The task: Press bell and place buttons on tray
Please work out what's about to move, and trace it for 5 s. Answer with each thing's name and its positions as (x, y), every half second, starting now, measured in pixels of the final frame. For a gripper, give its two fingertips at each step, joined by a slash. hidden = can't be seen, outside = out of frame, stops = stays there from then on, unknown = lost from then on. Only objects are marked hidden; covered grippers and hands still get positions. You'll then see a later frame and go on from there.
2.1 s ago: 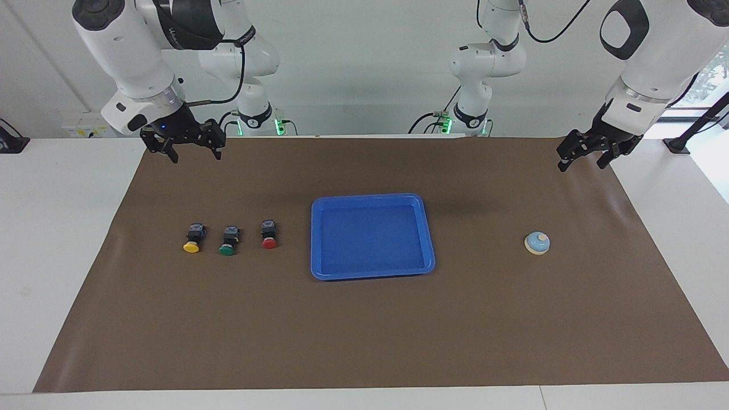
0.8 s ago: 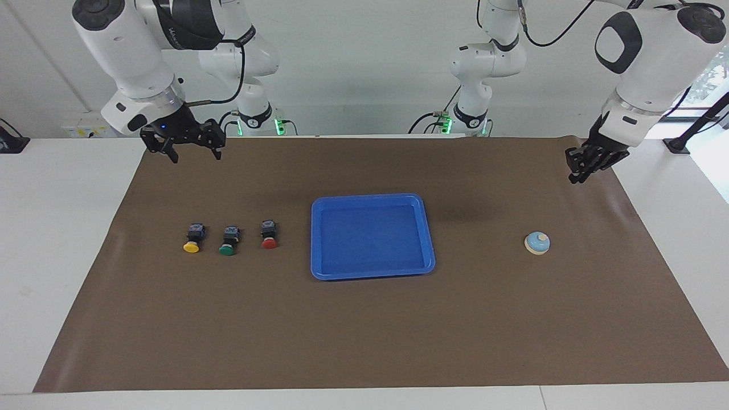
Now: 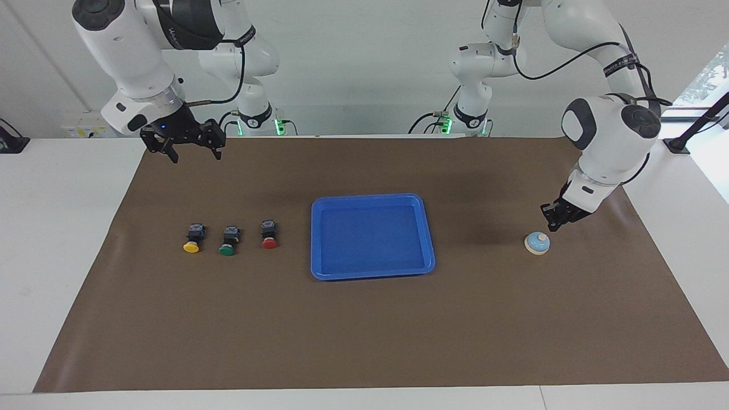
robot's left gripper: (556, 226)/(556, 226) (550, 232)/(550, 232) (544, 233)/(544, 233) (545, 233)/(545, 233) (556, 213)/(576, 211) (560, 183)/(594, 180) (550, 175)/(583, 173) (549, 171)/(584, 169) (553, 171)/(587, 169) stops

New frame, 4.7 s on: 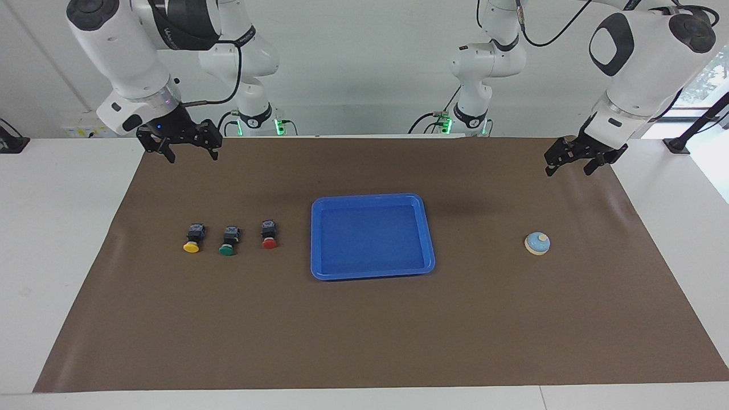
yellow push button: (194, 238) (194, 238) (194, 238) (194, 238) (190, 239) (195, 239) (242, 237) (328, 231) (333, 236) stops
robot's right gripper: (174, 159)/(214, 156) (167, 177)/(206, 174) (159, 222)/(192, 221) (174, 226)/(205, 225) (179, 230)/(204, 230) (183, 233)/(197, 233) (238, 226)/(253, 226) (327, 217)/(341, 219) (326, 228)/(339, 231) (318, 224)/(344, 229) (249, 229)/(283, 231)

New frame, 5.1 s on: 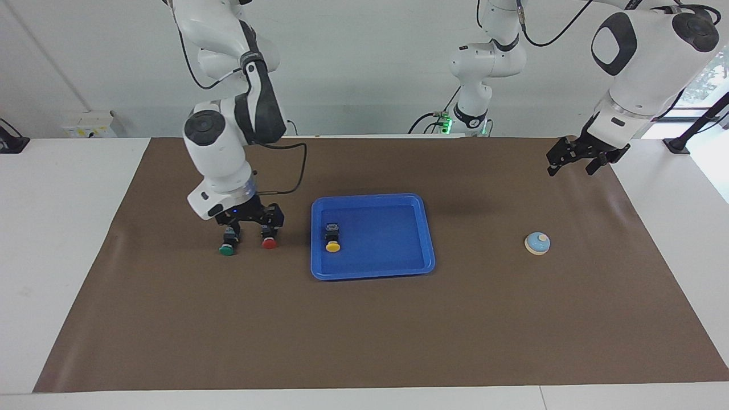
green push button: (229, 240) (229, 240) (229, 240) (239, 238) (279, 230) (319, 221) (356, 231) (363, 238) stops
robot's right gripper: (238, 231)/(272, 232) (217, 233)/(249, 234) (215, 232)/(245, 233) (220, 233)/(241, 234) (227, 236)/(240, 236) (301, 217)/(316, 216) (363, 223)/(377, 222) (356, 232)/(369, 232) (343, 227)/(373, 226) (256, 231)/(291, 226) (242, 232)/(274, 228)

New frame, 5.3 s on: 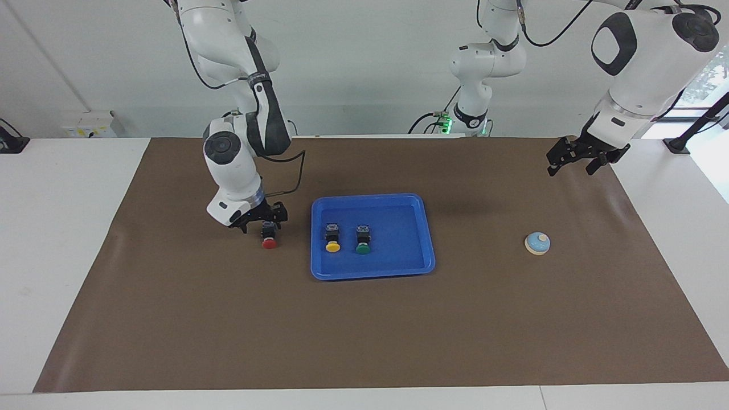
red push button: (269, 235) (269, 235) (269, 235) (298, 229) (359, 219) (392, 222) (398, 228) stops
robot's right gripper: (246, 231)/(277, 227) (254, 230)/(285, 228) (263, 232)/(277, 231) (281, 229)/(295, 227) (355, 213)/(369, 212) (387, 222)/(400, 220) (389, 226)/(402, 224) (387, 228)/(402, 226) (376, 220)/(408, 217) (287, 195)/(325, 192) (226, 165)/(264, 163)

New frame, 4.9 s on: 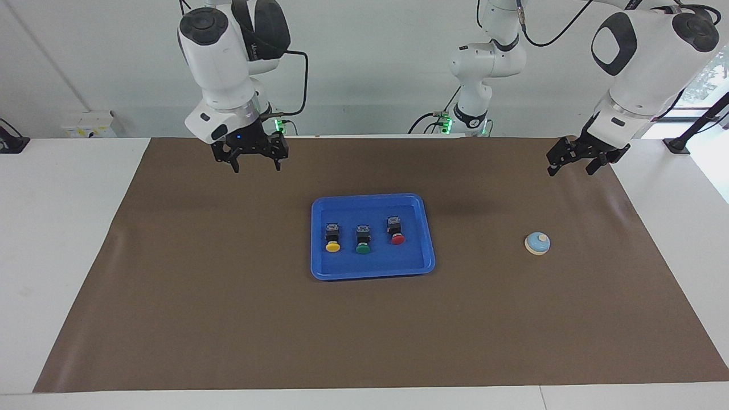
robot's left gripper: (556, 171)/(591, 169) (555, 171)/(590, 169) (556, 171)/(591, 169) (575, 183)/(600, 180) (577, 211)/(577, 211) (558, 236)/(559, 236) (549, 239)/(549, 239) (566, 218)/(575, 217) (564, 172)/(597, 168) (562, 155)/(595, 151) (565, 153)/(598, 150)
robot's right gripper: (240, 170)/(278, 168) (197, 163)/(236, 162) (189, 156)/(228, 156) (183, 157)/(222, 157) stops

